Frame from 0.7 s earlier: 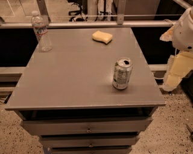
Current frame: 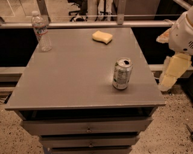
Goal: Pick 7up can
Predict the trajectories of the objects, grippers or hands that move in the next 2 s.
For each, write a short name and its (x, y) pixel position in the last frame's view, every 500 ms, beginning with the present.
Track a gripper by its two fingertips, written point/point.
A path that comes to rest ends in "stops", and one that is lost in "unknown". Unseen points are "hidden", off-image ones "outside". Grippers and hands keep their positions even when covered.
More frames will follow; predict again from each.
robot gripper: (157, 40)/(162, 89) (140, 47)/(143, 89) (127, 53)/(128, 87) (120, 57)/(120, 82) (119, 60)/(119, 75)

